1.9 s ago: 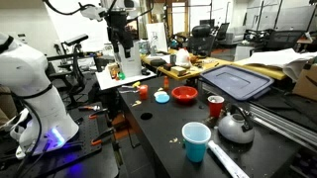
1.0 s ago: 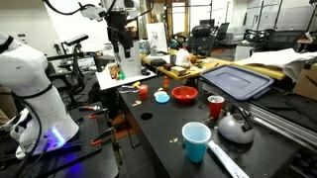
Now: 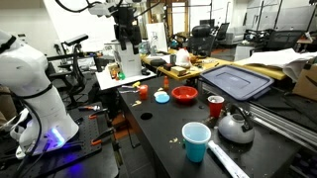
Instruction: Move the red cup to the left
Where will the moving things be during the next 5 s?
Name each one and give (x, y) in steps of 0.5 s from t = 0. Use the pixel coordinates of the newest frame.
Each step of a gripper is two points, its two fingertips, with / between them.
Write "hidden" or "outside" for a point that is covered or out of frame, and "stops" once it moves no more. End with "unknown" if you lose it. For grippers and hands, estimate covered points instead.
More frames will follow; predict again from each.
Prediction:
gripper: (136, 53)/(125, 50) (152, 52)/(138, 50) (169, 55)/(153, 53) (184, 58)/(168, 56) (196, 66)/(179, 64) (208, 73)/(190, 71) (210, 81)/(193, 78) (214, 90)/(197, 88) (216, 99)/(200, 96) (215, 99)/(206, 97) (211, 98)/(210, 98)

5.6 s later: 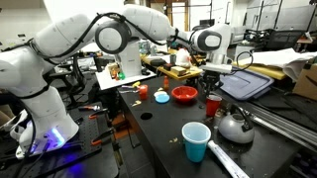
red plastic cup: (213, 105) (214, 96) (214, 87) (205, 71) (188, 63) (173, 61) (164, 63) (161, 65) (157, 68) (152, 70) (150, 73)
gripper: (207, 97)/(207, 97) (211, 88)/(210, 88) (212, 75)/(211, 75) (202, 60)/(202, 60) (184, 54)/(184, 54) (170, 52)/(170, 52) (161, 54)/(160, 54) (157, 57)/(156, 57) (154, 60)/(154, 60) (149, 63)/(148, 63) (147, 66)/(146, 66)

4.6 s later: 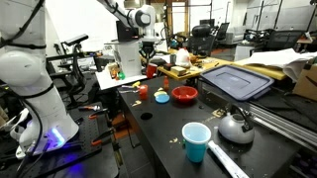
red plastic cup: (151, 71) (150, 73) (150, 77) (152, 77) (154, 75) (156, 78) stops
gripper: (148, 64)/(148, 64) (147, 67)/(146, 67) (146, 71)/(146, 71) (147, 73)/(147, 73) (150, 70)/(150, 70) (152, 73)/(152, 73) (154, 74)/(153, 74) (156, 74)/(152, 75) (158, 72)/(149, 73) (158, 64)/(148, 66) (160, 55)/(149, 57)

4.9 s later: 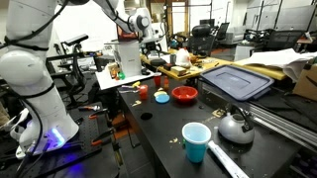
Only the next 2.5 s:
gripper: (159, 57)/(148, 59) (164, 51)/(153, 53) (170, 45)/(158, 48) (174, 39)/(162, 42) (178, 32)/(165, 37) (177, 27)/(165, 31)

